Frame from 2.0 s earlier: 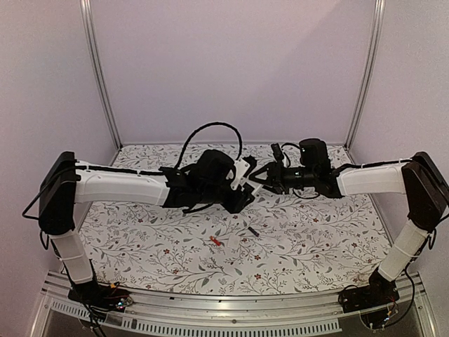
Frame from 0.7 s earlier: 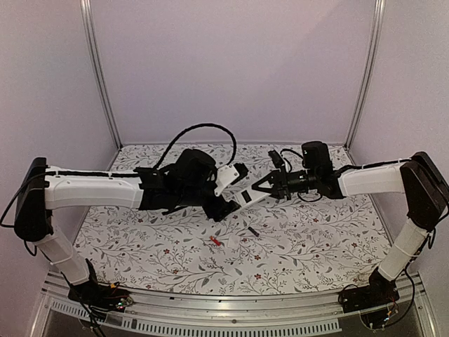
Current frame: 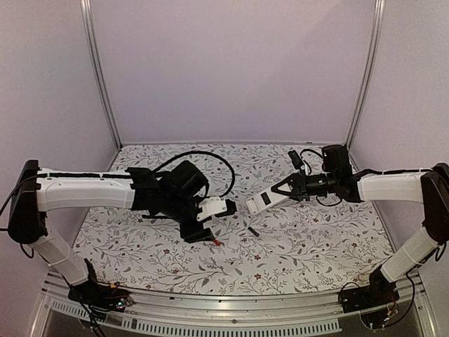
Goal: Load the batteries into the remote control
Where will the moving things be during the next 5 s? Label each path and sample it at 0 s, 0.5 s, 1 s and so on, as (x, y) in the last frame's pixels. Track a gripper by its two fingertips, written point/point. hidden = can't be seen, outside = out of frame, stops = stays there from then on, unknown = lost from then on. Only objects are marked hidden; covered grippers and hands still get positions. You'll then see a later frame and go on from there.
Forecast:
white remote control: (269, 197) (275, 199) (279, 200) (280, 199) (278, 195) (269, 186) (262, 182) (260, 183) (265, 186) stops
red battery: (215, 241) (215, 241) (215, 241) hidden hidden (222, 179) (222, 169) stops
robot's left gripper: (210, 220)/(213, 240) (214, 233)/(212, 245) (220, 236)/(217, 245) (217, 241)/(215, 246) (216, 235)/(216, 237) (223, 172)/(224, 173) (221, 163)/(223, 164) stops
robot's right gripper: (273, 190)/(274, 191) (279, 192)/(281, 193) (283, 193)/(284, 194) (284, 192)/(286, 193) (283, 188)/(285, 189) (274, 176)/(275, 177) (268, 174)/(268, 175) (264, 175)/(265, 177) (271, 179)/(272, 180) stops

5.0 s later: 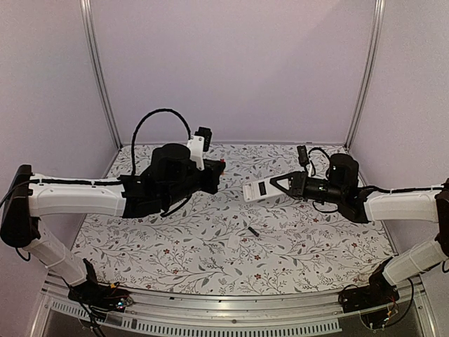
white remote control: (267, 187) (262, 185) (260, 178) (258, 171) stops
red battery: (222, 167) (230, 172) (234, 171) (236, 171) stops
robot's left gripper: (222, 165)/(224, 165) (229, 169)/(231, 170) (234, 166)/(236, 166) (236, 167)/(237, 168) (234, 168)/(239, 169) (231, 168)/(240, 170) (217, 160)/(241, 167) (212, 170)/(231, 164) (225, 177)/(234, 163) (229, 177)/(234, 161) (231, 173)/(234, 157)
robot's right gripper: (271, 182)/(273, 183) (267, 179)/(268, 181) (265, 171)/(266, 173) (264, 166)/(265, 168) (264, 166)/(265, 168) (264, 166)/(264, 168) (263, 170)/(264, 172) (264, 166)/(265, 167) stops

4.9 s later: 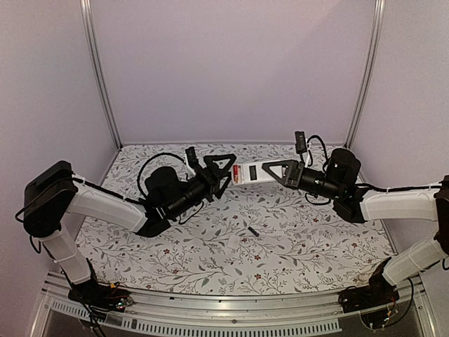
white remote control: (257, 173) (257, 172) (258, 172) (258, 170) (259, 168) (259, 168) (259, 169) (259, 173) (259, 176) (259, 178) (279, 182)
red battery: (236, 174) (236, 173) (236, 173) (236, 171) (236, 169) (236, 169) (236, 170) (236, 176) (237, 179) (238, 182) (259, 187)
robot's left gripper: (231, 173)/(234, 156) (234, 175)/(237, 160) (234, 174)/(236, 162) (234, 170)/(235, 161) (234, 168)/(235, 160) (230, 168)/(234, 161) (221, 161)/(235, 157) (223, 171)/(237, 173) (227, 183)/(237, 184) (224, 185)/(239, 187) (218, 181)/(236, 194)
robot's right gripper: (264, 166)/(264, 167) (264, 165)/(265, 166) (264, 165)/(265, 166) (264, 163)/(265, 164) (266, 161)/(266, 162) (267, 161)/(267, 162) (267, 161)/(267, 163) (264, 171)/(264, 172) (263, 173)/(264, 173) (264, 173)/(265, 174) (285, 177)/(286, 178)

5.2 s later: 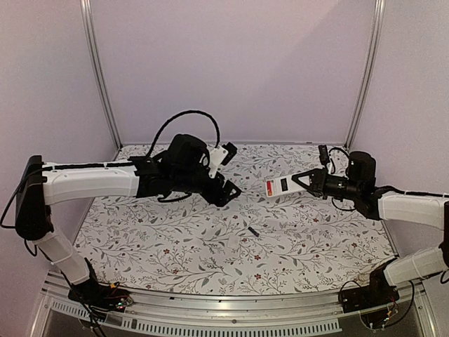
white remote control: (288, 184) (300, 190) (308, 193) (310, 193) (310, 193) (309, 192) (309, 192) (307, 194) (289, 206) (265, 220) (254, 227)
red battery: (269, 188) (282, 195) (291, 198) (293, 198) (293, 198) (292, 198) (291, 198) (290, 199) (271, 217) (248, 236) (238, 244)
black battery: (253, 231) (253, 231) (253, 231) (253, 231) (253, 231) (253, 231) (250, 230) hidden (234, 186) (236, 204) (238, 227)
robot's left gripper: (223, 180)/(240, 193) (242, 204)/(253, 218) (252, 214)/(269, 217) (242, 224)/(257, 223) (244, 225)/(257, 224) (246, 229)/(257, 229) (249, 229)/(251, 229) (240, 211)/(242, 211) (232, 184)/(233, 185) (234, 204)/(234, 206) (238, 236)/(237, 238)
robot's right gripper: (293, 178)/(295, 179) (307, 189)/(308, 190) (313, 188)/(315, 189) (316, 187)/(318, 188) (316, 187)/(317, 189) (315, 186)/(317, 188) (315, 187)/(316, 189) (314, 187)/(315, 189) (294, 198)/(295, 199) (267, 212)/(268, 214) (252, 225)/(253, 227)

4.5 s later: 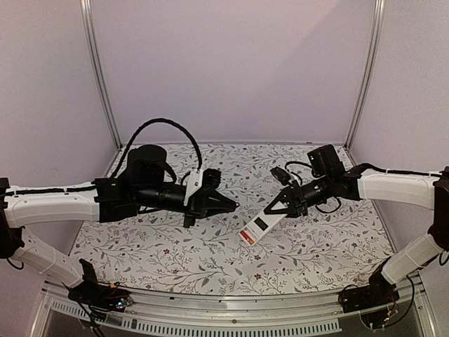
white remote control: (263, 221) (254, 227) (247, 231) stops
red battery: (247, 237) (238, 244) (231, 249) stops
black battery: (236, 205) (239, 229) (239, 246) (235, 247) (233, 247) stops
robot's left gripper: (235, 207)/(235, 209) (238, 238)/(238, 240) (242, 247)/(241, 249) (240, 248)/(239, 250) (237, 247)/(236, 249) (236, 244)/(233, 252) (234, 237)/(223, 261) (224, 194)/(226, 233) (221, 212)/(233, 227) (229, 236)/(240, 243) (231, 243)/(241, 252)
robot's right gripper: (266, 213)/(267, 214) (252, 225)/(253, 227) (248, 223)/(249, 226) (246, 223)/(247, 225) stops

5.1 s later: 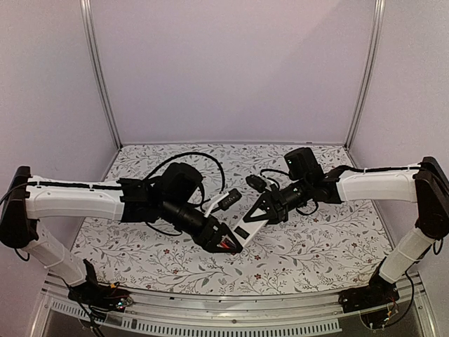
white remote control: (245, 230) (245, 230) (245, 230) (247, 225) (267, 215) (279, 214) (285, 213) (285, 213) (285, 213) (283, 213) (275, 210)
red battery: (228, 249) (228, 249) (229, 249) (230, 243) (249, 229) (261, 225) (267, 224) (267, 224) (267, 225) (264, 224) (256, 220)
black battery: (232, 246) (232, 246) (232, 246) (234, 240) (253, 226) (264, 224) (270, 223) (270, 223) (270, 223) (268, 222) (260, 218)
white battery cover: hidden hidden hidden hidden (234, 242) (234, 242) (233, 242) (231, 242) (230, 243) (231, 239) (239, 225)
robot's left gripper: (232, 243)/(242, 251) (232, 244)/(239, 250) (231, 244)/(235, 247) (224, 225)/(233, 237) (215, 210)/(223, 238) (237, 221)/(232, 250) (241, 229)/(234, 253) (236, 229)/(230, 251) (233, 235)/(229, 249) (226, 235)/(225, 247) (242, 217)/(247, 230)
robot's right gripper: (245, 221)/(246, 223) (245, 221)/(246, 223) (246, 220)/(246, 222) (248, 215)/(249, 217) (270, 207)/(271, 209) (286, 206)/(287, 208) (288, 207)/(289, 209) (289, 207)/(290, 209) (289, 207)/(290, 209) (287, 206)/(288, 208) (278, 203)/(279, 205)

